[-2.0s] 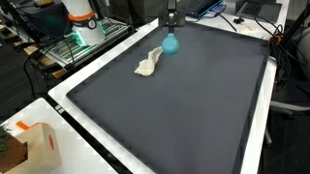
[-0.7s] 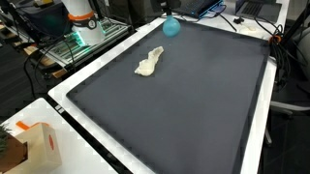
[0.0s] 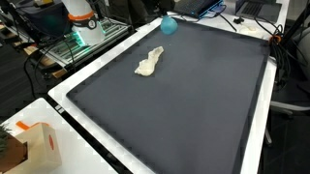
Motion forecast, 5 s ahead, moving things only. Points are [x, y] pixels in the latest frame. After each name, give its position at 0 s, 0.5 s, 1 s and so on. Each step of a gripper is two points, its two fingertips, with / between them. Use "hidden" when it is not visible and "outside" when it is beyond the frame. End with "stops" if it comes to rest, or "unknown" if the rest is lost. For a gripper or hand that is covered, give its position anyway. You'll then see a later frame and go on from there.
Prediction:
teal measuring scoop: [168, 22] [156, 25] [154, 26] [152, 28] [155, 32] [157, 36] [157, 40] [158, 41] [157, 40] [154, 36] [150, 34]
gripper: [161, 15]/[164, 7] [149, 21]/[153, 11] [144, 23]/[148, 11] [143, 28]/[146, 17] [145, 33]/[148, 21] [147, 38]/[151, 27] [148, 43]/[152, 33] [148, 45]/[153, 35] [148, 43]/[154, 35] [144, 38]/[152, 30] [141, 31]/[151, 25]

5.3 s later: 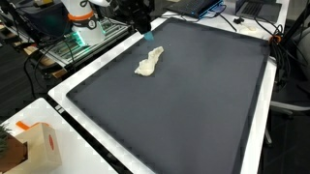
teal measuring scoop: [147, 32] [141, 22] [140, 12] [139, 7] [138, 5] [140, 7] [144, 15] [146, 20] [147, 24] [147, 35] [148, 45]
gripper: [138, 25]/[149, 21] [134, 12]/[146, 9] outside outside outside outside [132, 4]/outside [133, 15]/[141, 3] [136, 21]/[141, 9] [137, 34]/[141, 22] [136, 47]/[140, 36]

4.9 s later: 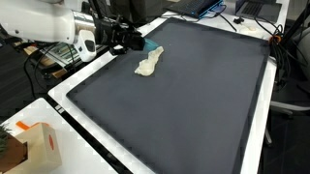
teal measuring scoop: [147, 44] [149, 49] [151, 53] [152, 55] [150, 56] [151, 57] [152, 57] [152, 56] [152, 56] [152, 55] [152, 53]
gripper: [136, 46]/[140, 35] [137, 53]/[140, 43] [142, 58]/[145, 48] [142, 60]/[145, 50] [141, 63]/[143, 53] [141, 63]/[144, 55] [143, 63]/[145, 54] [142, 63]/[144, 53] [142, 62]/[145, 53] [143, 59]/[148, 50] [145, 53]/[151, 44]

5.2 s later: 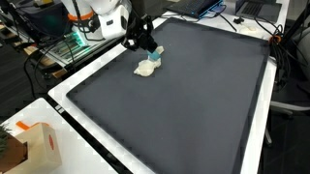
teal measuring scoop: [152, 52] [151, 37] [150, 22] [149, 13] [149, 5] [148, 2] [147, 3] [139, 10] [124, 27] [105, 36] [102, 43]
gripper: [144, 49]/[151, 40] [144, 33]/[152, 26] [144, 13]/[153, 8] outside outside outside outside outside [124, 7]/[139, 12] [108, 16]/[120, 27] [109, 28]/[120, 38]

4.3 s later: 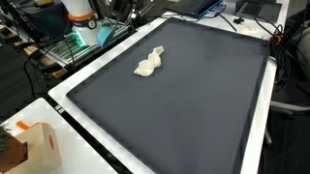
teal measuring scoop: [108, 34] [100, 39] [104, 51] [111, 60] [119, 68] [127, 72] [137, 70] [147, 63] [158, 52] [165, 40] [167, 34]
gripper: [111, 14]/[125, 23] [108, 24]/[119, 35] [112, 37]/[122, 47] [116, 51]/[126, 59] [123, 58]/[131, 65] [133, 60]/[141, 65] [142, 58]/[149, 63] [151, 49]/[157, 53] [160, 36]/[165, 40] [165, 24]/[170, 27] [168, 13]/[173, 14]

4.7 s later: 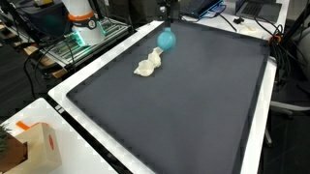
teal measuring scoop: [167, 36] [168, 32] [168, 29] [168, 26] [163, 26] [161, 27] [163, 34] [162, 42] [161, 51] [159, 56] [158, 57]
gripper: [166, 20]/[171, 23] [169, 11]/[173, 10] [166, 13]/[172, 8] [161, 19]/[167, 11] [155, 22]/[161, 12] [153, 26]/[158, 14] [153, 34]/[159, 23] [153, 46]/[159, 37] [150, 54]/[157, 46] [149, 59]/[157, 54] [148, 57]/[157, 56]

